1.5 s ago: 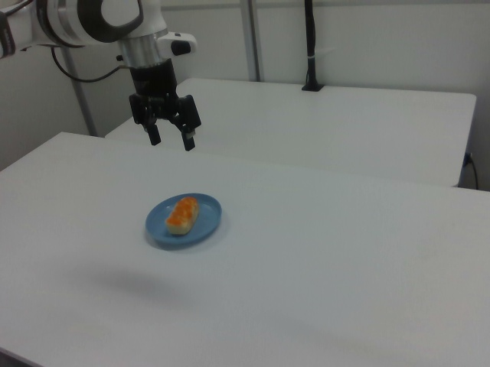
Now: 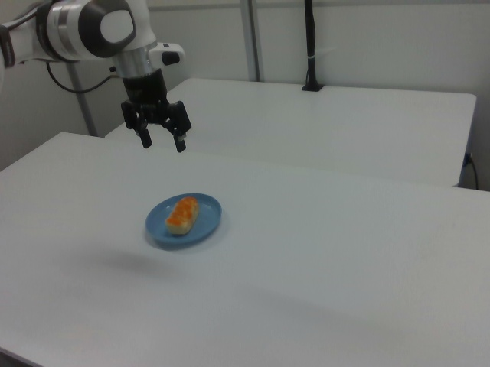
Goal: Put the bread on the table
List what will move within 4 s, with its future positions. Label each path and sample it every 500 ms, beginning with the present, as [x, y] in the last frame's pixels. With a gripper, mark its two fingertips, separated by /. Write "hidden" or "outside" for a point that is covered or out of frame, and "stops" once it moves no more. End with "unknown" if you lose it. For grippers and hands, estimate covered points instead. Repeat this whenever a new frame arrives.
bread roll with orange top: [182, 216] [182, 216] [182, 216] [182, 214] [181, 211] [196, 202] [215, 212] [235, 224] [253, 235]
gripper: [181, 151]/[150, 147] [188, 165]/[159, 161] [196, 201]/[168, 197] [191, 221]/[167, 217] [185, 217]/[177, 216] [197, 203]/[188, 203] [249, 230]/[238, 229] [271, 228]/[239, 226] [225, 177]/[194, 175]

